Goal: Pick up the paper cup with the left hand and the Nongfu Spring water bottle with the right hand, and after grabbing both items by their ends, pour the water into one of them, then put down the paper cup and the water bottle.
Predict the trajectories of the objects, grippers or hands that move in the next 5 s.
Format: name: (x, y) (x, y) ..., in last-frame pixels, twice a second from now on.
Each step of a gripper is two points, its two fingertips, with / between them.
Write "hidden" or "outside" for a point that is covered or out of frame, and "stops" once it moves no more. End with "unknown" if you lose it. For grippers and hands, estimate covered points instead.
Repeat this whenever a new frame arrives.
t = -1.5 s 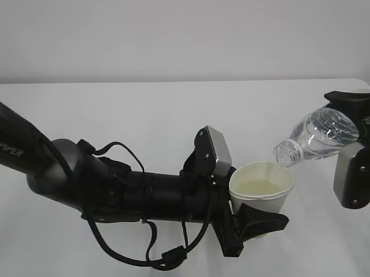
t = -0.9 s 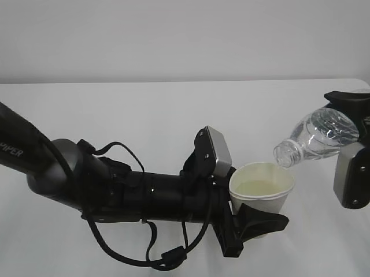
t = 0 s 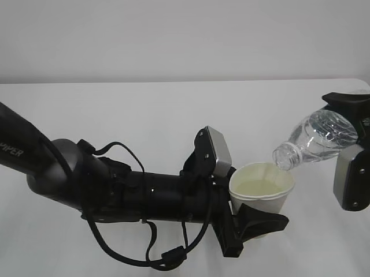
white paper cup: (261, 197) (261, 197) (261, 197) (261, 197) (261, 197) (259, 195) (258, 188) (257, 186) (252, 175) (250, 168) (248, 164)
clear water bottle with green label: (335, 129) (335, 129) (335, 129) (335, 129) (335, 129) (335, 128) (338, 124) (341, 120) (345, 105) (348, 88) (351, 99)
robot's left gripper: (281, 201)/(294, 227) (281, 201)/(294, 227) (281, 201)/(294, 227) (281, 202)/(294, 227) (281, 202)/(294, 227) (281, 201)/(294, 227) (282, 189)/(296, 213) (279, 189)/(293, 212) (273, 176)/(288, 198) (269, 168)/(285, 188) (268, 165)/(284, 187)
robot's right gripper: (325, 123)/(328, 97) (325, 123)/(328, 97) (325, 123)/(329, 97) (325, 123)/(328, 97) (325, 123)/(328, 97) (324, 124)/(329, 97) (321, 125)/(330, 97) (318, 124)/(332, 97) (314, 115)/(335, 91) (313, 103)/(337, 86) (317, 98)/(341, 87)

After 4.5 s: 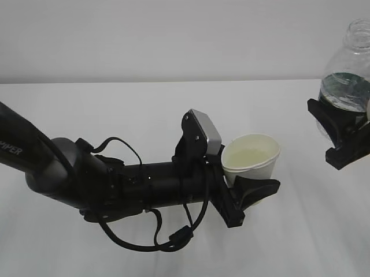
white paper cup: (250, 168) (248, 164) (245, 160) (243, 156) (241, 153) stops
clear water bottle with green label: (348, 88) (351, 99) (354, 110) (355, 123) (344, 121) (328, 117) (316, 118) (310, 120) (306, 121) (305, 122) (304, 123)
robot's left gripper: (269, 167)/(285, 188) (268, 165)/(284, 187) (266, 161)/(282, 182) (259, 154)/(276, 173) (257, 152)/(274, 171) stops
robot's right gripper: (313, 103)/(337, 86) (317, 97)/(342, 87) (337, 93)/(361, 91) (330, 127)/(354, 127) (316, 129)/(338, 129) (301, 126)/(321, 126) (291, 128)/(310, 127) (286, 128)/(307, 127) (280, 129)/(306, 127) (280, 132)/(306, 129) (288, 136)/(315, 133)

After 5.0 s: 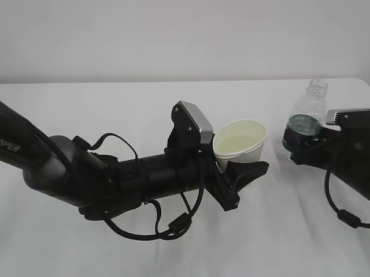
white paper cup: (240, 151) (235, 138) (231, 125) (195, 138) (151, 140) (115, 130) (90, 124) (78, 124) (83, 132) (86, 139) (84, 135)
robot's left gripper: (256, 151)/(273, 169) (252, 142)/(270, 159) (246, 123)/(266, 136) (216, 139)/(234, 152) (162, 140)/(180, 149) (121, 130)/(141, 135) (93, 128)/(116, 130) (82, 128)/(105, 129) (79, 135)/(101, 136) (88, 141)/(109, 141) (88, 134)/(108, 134)
robot's right gripper: (288, 136)/(315, 133) (302, 147)/(333, 143) (318, 149)/(351, 144) (319, 148)/(351, 143) (319, 149)/(351, 144) (319, 150)/(351, 144) (318, 150)/(350, 144) stops

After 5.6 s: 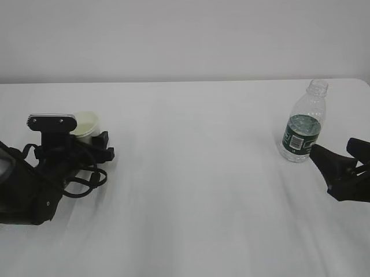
robot's left gripper: (86, 135)/(110, 135) (85, 134)/(111, 135) (83, 139)/(110, 140) (79, 141)/(107, 142) (73, 147)/(102, 149) (56, 157)/(87, 160) (41, 122)/(75, 123) outside/(33, 63) outside/(2, 38) outside outside
robot's right gripper: (316, 151)/(348, 145) (315, 152)/(347, 145) (315, 152)/(347, 145) (315, 152)/(346, 145) (311, 153)/(343, 146) (310, 168)/(341, 160) (310, 136)/(340, 131) (325, 67)/(359, 63) outside outside outside

